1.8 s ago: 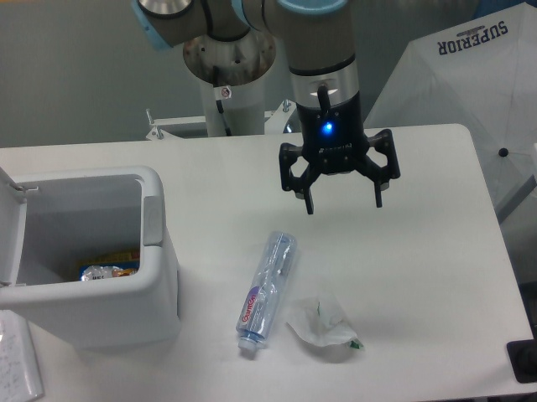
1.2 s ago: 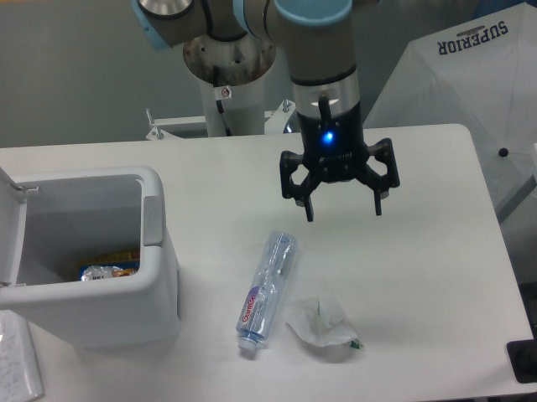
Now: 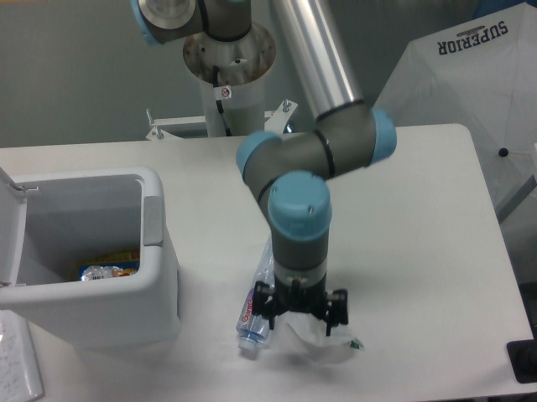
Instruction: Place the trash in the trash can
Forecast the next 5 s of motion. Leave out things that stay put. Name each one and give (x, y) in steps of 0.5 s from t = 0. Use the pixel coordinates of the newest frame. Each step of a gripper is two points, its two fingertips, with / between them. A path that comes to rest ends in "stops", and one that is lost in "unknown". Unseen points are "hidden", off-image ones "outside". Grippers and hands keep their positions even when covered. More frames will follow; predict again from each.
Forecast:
clear plastic bottle: (267, 291) (267, 291) (267, 291) (267, 291) (267, 291) (265, 290) (263, 289) (262, 288) (286, 284) (314, 301) (288, 279)
gripper: (326, 329)/(274, 323) (296, 363)/(248, 352) (278, 365)/(232, 352) (268, 356)/(224, 343) (264, 346)/(222, 333) (262, 352)/(222, 338) (259, 350)/(230, 340) (252, 349)/(237, 344) (278, 348)/(265, 345) (325, 370)/(306, 370) (311, 346)/(286, 344)

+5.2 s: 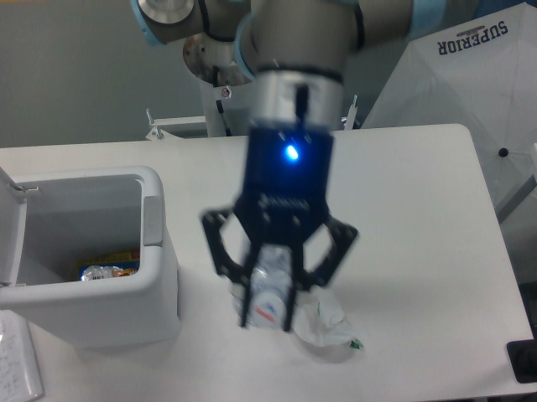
clear plastic bottle: (277, 270) (147, 242) (67, 233) (63, 249) (76, 268) stops
crumpled white and green wrapper: (324, 325) (324, 325) (324, 325) (324, 325) (324, 325) (324, 325) (324, 325) (324, 325) (324, 325) (326, 333) (328, 343)
gripper: (288, 330)/(262, 327) (111, 261)/(82, 254) (25, 278)/outside (34, 295)/outside (135, 297)/(57, 276) (369, 288)/(310, 299) (407, 301)/(351, 297) (395, 341)/(346, 324) (372, 353)/(326, 333) (345, 347)/(343, 346) (354, 348)/(354, 348)

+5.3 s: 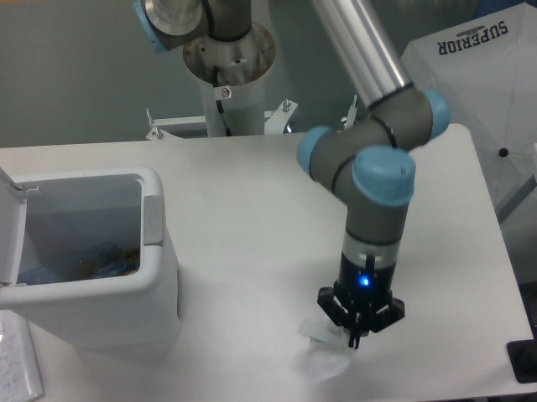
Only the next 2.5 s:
crumpled white and green wrapper: (328, 346) (254, 314) (150, 266) (89, 233) (97, 241) (112, 255)
gripper: (359, 344)/(359, 344) (322, 310)/(322, 310) (187, 255)/(187, 255) (81, 214)/(81, 214) (85, 226)/(50, 202) (185, 217)/(119, 197)

